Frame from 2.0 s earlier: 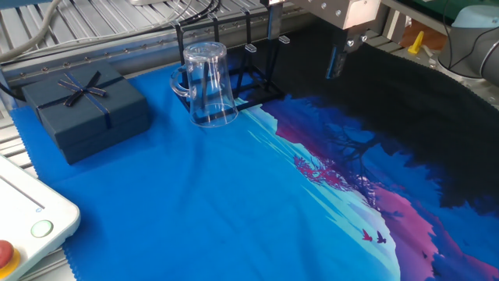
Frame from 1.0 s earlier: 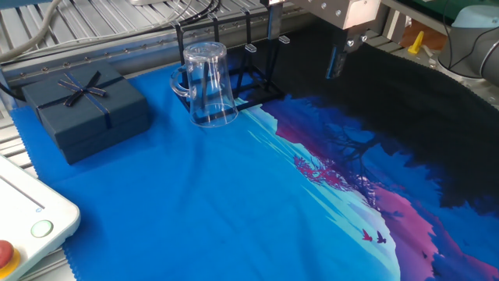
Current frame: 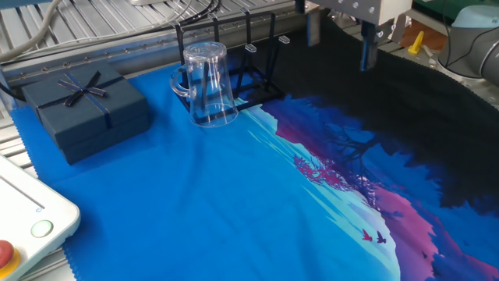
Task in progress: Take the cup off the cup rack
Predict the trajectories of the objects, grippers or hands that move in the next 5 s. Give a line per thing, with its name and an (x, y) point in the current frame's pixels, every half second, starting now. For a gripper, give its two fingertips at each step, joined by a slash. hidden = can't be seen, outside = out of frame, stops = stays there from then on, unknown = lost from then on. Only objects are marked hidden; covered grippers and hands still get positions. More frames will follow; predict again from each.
robot gripper: (313, 44)/(367, 69) (323, 48)/(363, 66) (316, 48)/(329, 56) (301, 52)/(306, 55) (301, 55)/(306, 57) (302, 55)/(307, 58) (302, 56)/(307, 58) (300, 55)/(306, 58) (296, 53)/(301, 56) (292, 52)/(297, 54) (292, 52)/(297, 55)

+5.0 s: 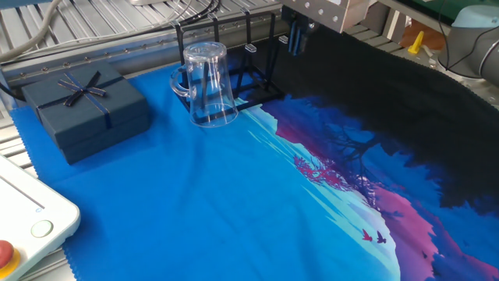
robot gripper: (292, 52)/(297, 55) (313, 61)/(320, 63) (331, 73)/(338, 76) (315, 63)/(322, 65) (303, 55)/(310, 57) (302, 50)/(308, 52) (301, 46)/(306, 48) (317, 51)/(323, 53) (274, 56)/(286, 60) (234, 55)/(264, 64) (219, 48)/(253, 59)

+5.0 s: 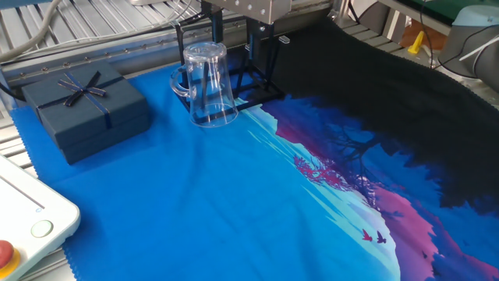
robot gripper: (219, 48)/(253, 59) (200, 48)/(229, 54) (188, 49)/(220, 51) (178, 50)/(222, 50) (169, 52)/(224, 49) (171, 53)/(228, 46) (172, 58)/(228, 49) (170, 62)/(226, 54) (170, 63)/(226, 55) (173, 66)/(228, 58) (177, 67)/(224, 59)

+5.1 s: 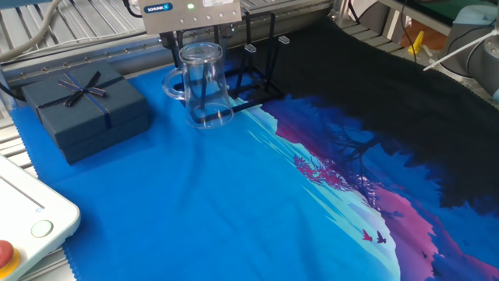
clear glass mug: (203, 86) (204, 85) (205, 82) (206, 79) (207, 76) (207, 69) (208, 63) (208, 57) (208, 53) (211, 46) (213, 36)
robot gripper: (178, 67)/(224, 59) (179, 66)/(224, 59) (180, 63)/(225, 56) (181, 59)/(227, 53) (182, 55)/(229, 50) (183, 48)/(231, 44) (184, 40)/(233, 38) (184, 33)/(234, 32) (184, 29)/(235, 29) (187, 23)/(238, 24) (190, 11)/(242, 12)

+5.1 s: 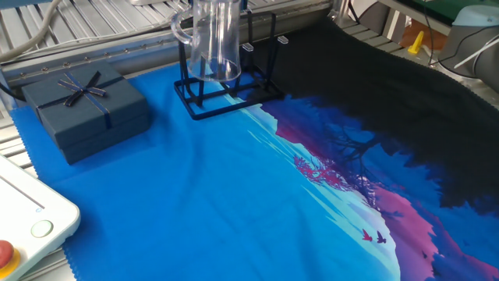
clear glass mug: (214, 34) (216, 22) (221, 15) (230, 13) (244, 13) (260, 17) (270, 26) (279, 34) (278, 34) (278, 38) (273, 43)
robot gripper: (191, 9)/(243, 10) (195, 0)/(247, 2) (202, 0)/(254, 0) (210, 0)/(262, 0) (222, 0)/(275, 0) (237, 0)/(292, 0) (247, 3)/(302, 4) (255, 7)/(312, 9) (253, 6)/(310, 9) (254, 10)/(311, 13) (250, 13)/(307, 18)

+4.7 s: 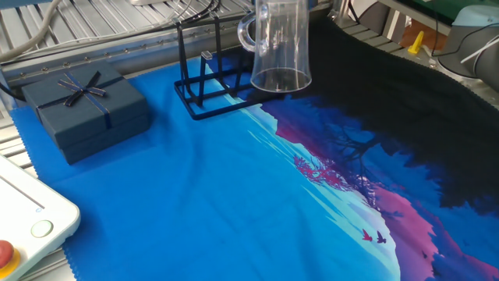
clear glass mug: (279, 41) (271, 44) (272, 54) (285, 83) (298, 112) (292, 135) (284, 156) (273, 163) (249, 137) (243, 122) (242, 116)
robot gripper: (255, 12)/(313, 16) (248, 15)/(305, 20) (250, 25)/(307, 32) (265, 55)/(322, 66) (281, 84)/(337, 99) (278, 108)/(332, 126) (270, 127)/(323, 147) (261, 133)/(311, 156) (238, 110)/(284, 135) (233, 96)/(278, 117) (232, 91)/(278, 109)

